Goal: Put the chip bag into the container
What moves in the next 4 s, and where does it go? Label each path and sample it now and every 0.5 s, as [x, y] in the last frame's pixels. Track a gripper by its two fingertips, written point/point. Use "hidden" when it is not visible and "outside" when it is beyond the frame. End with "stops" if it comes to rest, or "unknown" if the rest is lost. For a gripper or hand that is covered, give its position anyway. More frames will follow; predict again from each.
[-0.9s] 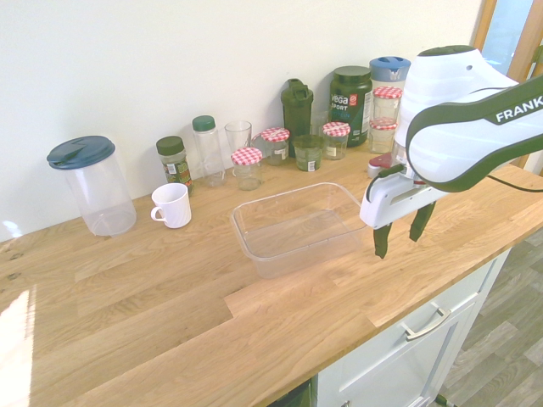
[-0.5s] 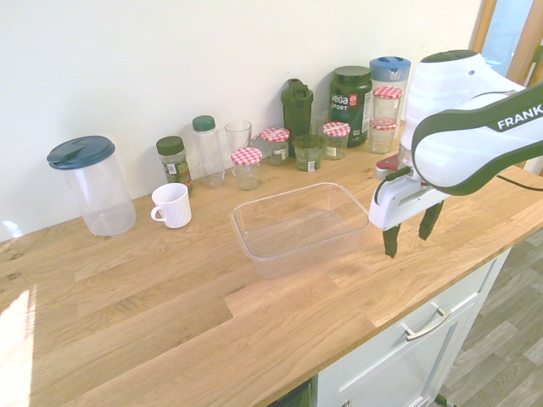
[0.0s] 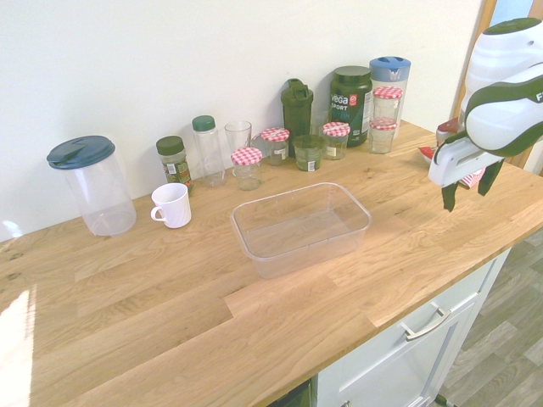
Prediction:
red and white striped chip bag: [456, 165] [456, 165] [456, 165] [456, 165] [455, 167] [455, 165] [439, 148] [373, 144] [307, 174]
robot gripper: [450, 211]/[482, 195] [459, 178]/[488, 161] [456, 161]/[482, 145] [449, 159]/[466, 150] [447, 162]/[454, 158] [448, 160]/[452, 157] [435, 140]/[438, 137] [371, 132]/[375, 130] [301, 162]/[305, 159]

